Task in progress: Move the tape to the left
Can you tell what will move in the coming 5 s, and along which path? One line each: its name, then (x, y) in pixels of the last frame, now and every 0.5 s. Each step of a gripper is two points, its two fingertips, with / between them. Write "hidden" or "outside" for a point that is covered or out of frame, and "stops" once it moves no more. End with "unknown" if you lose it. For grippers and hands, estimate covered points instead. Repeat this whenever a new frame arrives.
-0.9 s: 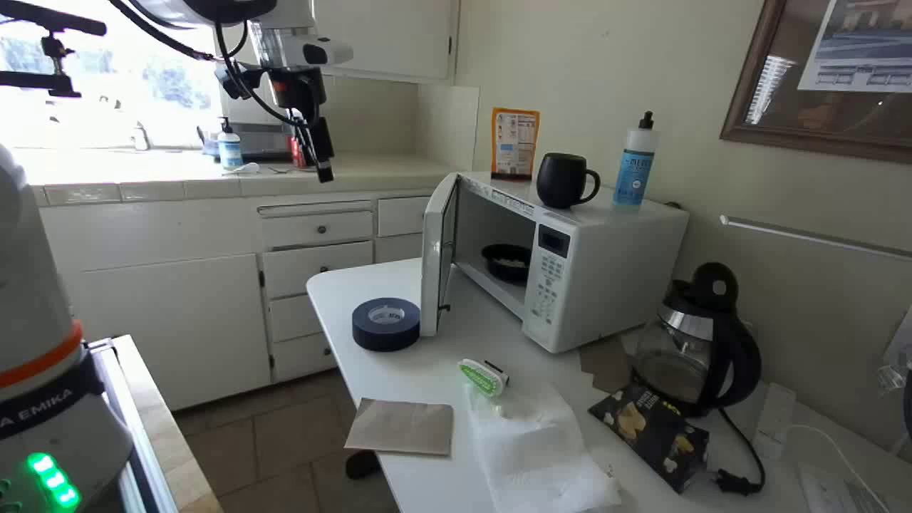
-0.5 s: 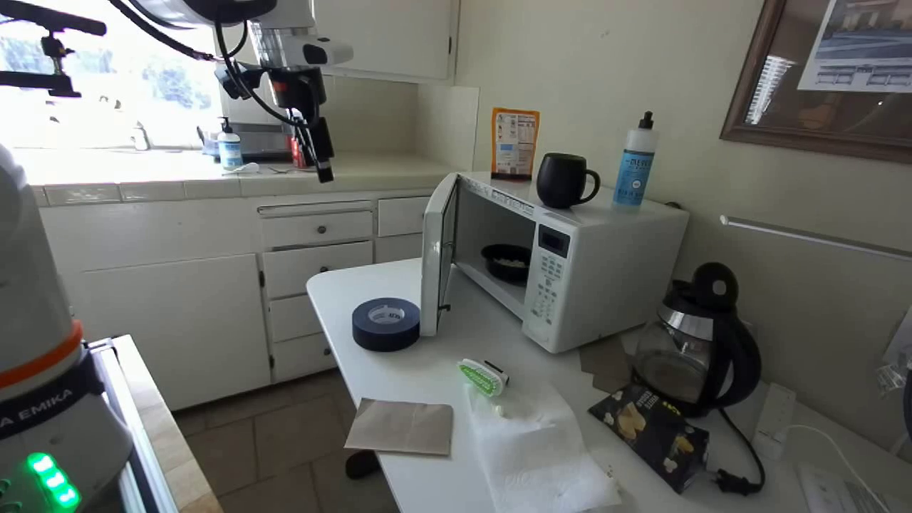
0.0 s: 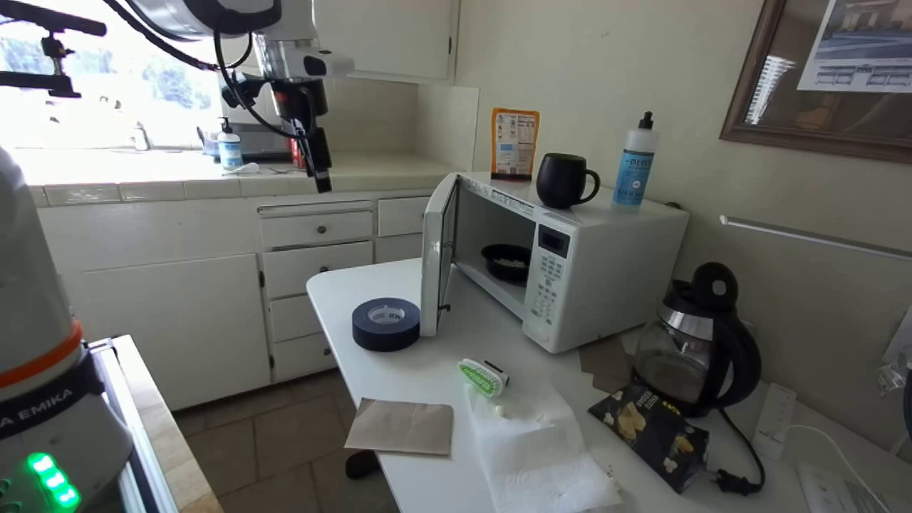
dark blue tape roll: (386, 323) (386, 323) (386, 323) (386, 323) (386, 323) (386, 323) (386, 323) (386, 323) (385, 320) (372, 310) (348, 278)
gripper: (326, 193)/(315, 179) (341, 251)/(341, 233) (367, 283)/(372, 264) (368, 280)/(374, 261) (377, 293)/(384, 274) (382, 313)/(390, 295) (383, 331)/(390, 315) (383, 343)/(390, 327) (386, 345)/(387, 335) (374, 334)/(373, 324) (354, 297)/(351, 289)

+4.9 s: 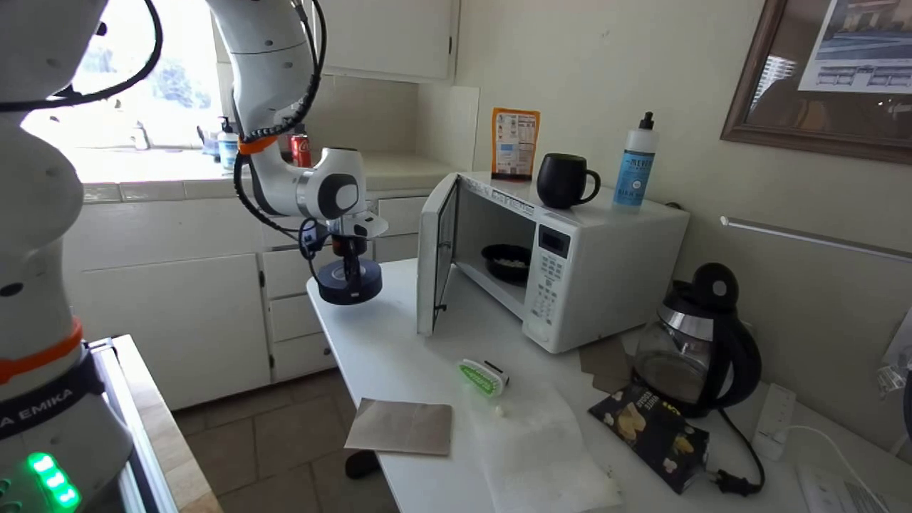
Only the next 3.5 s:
dark blue tape roll: (349, 281) (337, 262) (333, 264) (333, 270) stops
gripper: (355, 301)/(353, 293) (344, 281)/(342, 274) (338, 277)/(335, 272) (341, 283)/(339, 278) (345, 285)/(342, 279) (350, 270)/(346, 262) (343, 246)/(344, 237) (338, 238)/(332, 227)

